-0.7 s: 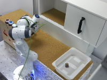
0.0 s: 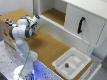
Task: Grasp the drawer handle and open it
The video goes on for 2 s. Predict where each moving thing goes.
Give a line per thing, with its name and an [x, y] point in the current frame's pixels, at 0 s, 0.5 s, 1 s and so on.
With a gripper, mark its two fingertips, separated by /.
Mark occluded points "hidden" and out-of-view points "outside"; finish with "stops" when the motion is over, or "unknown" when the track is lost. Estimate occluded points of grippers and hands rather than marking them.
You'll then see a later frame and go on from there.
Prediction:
gripper: [32, 32]/[29, 28] [31, 31]/[29, 29] [31, 31]/[30, 30] [32, 31]/[31, 30] [33, 32]/[33, 31]

